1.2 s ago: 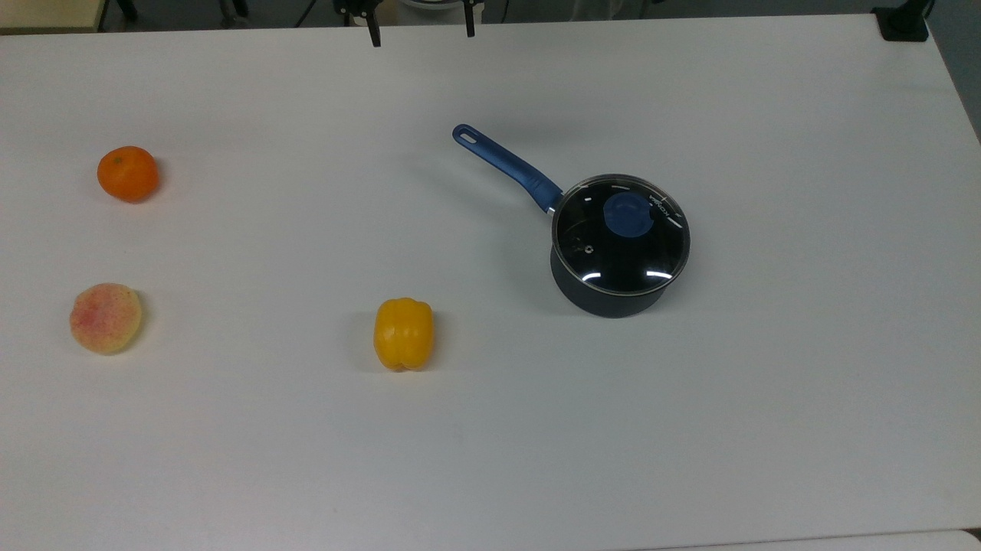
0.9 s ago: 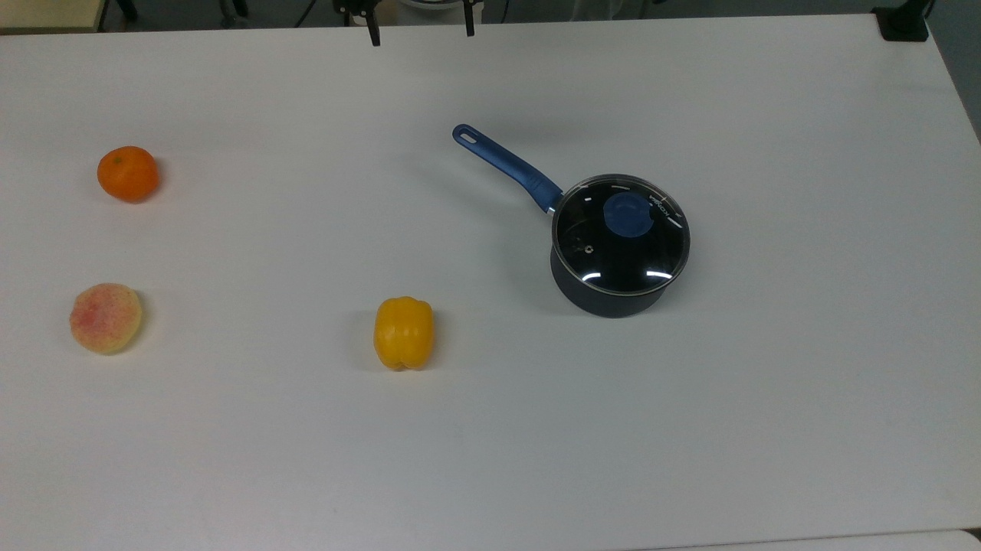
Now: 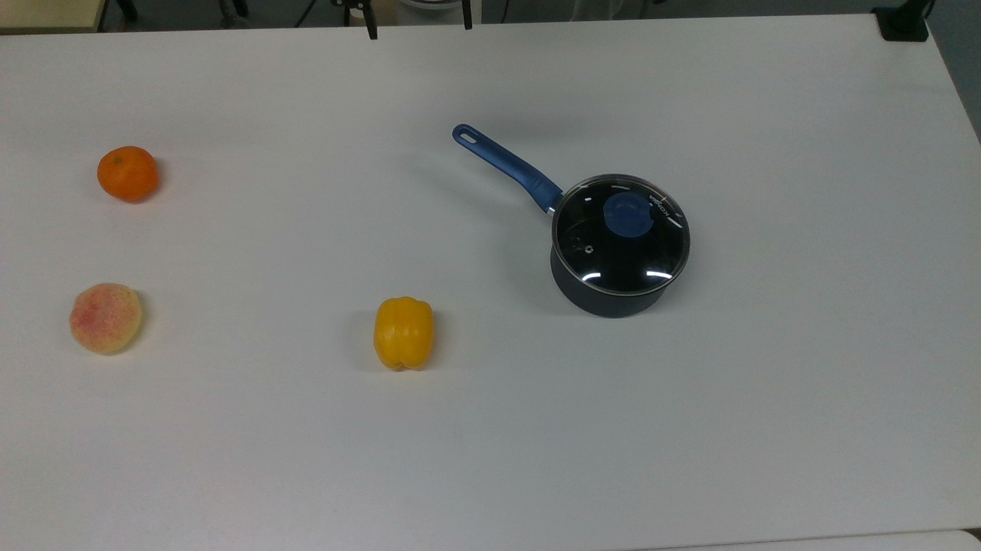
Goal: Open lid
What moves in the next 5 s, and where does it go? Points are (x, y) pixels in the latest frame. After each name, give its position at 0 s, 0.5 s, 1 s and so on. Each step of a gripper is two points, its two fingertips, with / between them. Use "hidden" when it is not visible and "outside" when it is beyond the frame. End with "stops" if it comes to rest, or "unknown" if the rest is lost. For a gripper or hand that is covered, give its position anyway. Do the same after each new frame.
glass lid with blue knob: (621, 234) (621, 234) (621, 234) (621, 234) (621, 234) (621, 234) (621, 234) (621, 234) (621, 234) (620, 235) (603, 222)
gripper: (377, 34)/(462, 25) (397, 44)/(479, 33) (461, 79)/(539, 66) (535, 141)/(613, 133) (557, 191)/(632, 183) (574, 213)/(648, 206) (593, 221)/(666, 215) (598, 224)/(669, 217) (606, 232)/(652, 227) (606, 232)/(651, 228) (600, 226)/(646, 222)

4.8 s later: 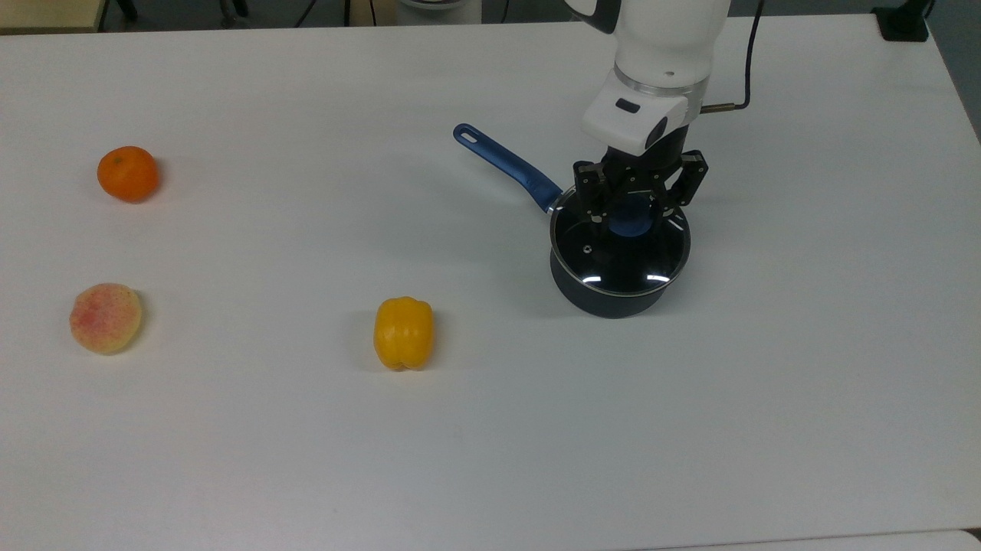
glass lid with blue knob: (619, 236) (583, 207) (470, 152) (379, 114) (349, 127) (353, 159) (354, 166) stops
gripper: (605, 232)/(650, 227) (567, 200)/(616, 199) (444, 145)/(493, 141) (345, 122)/(390, 113) (332, 119)/(372, 107) (336, 163)/(375, 153) (333, 163)/(372, 154) (320, 161)/(378, 148) (275, 86)/(351, 83) (360, 20)/(444, 22) (383, 17)/(469, 13)

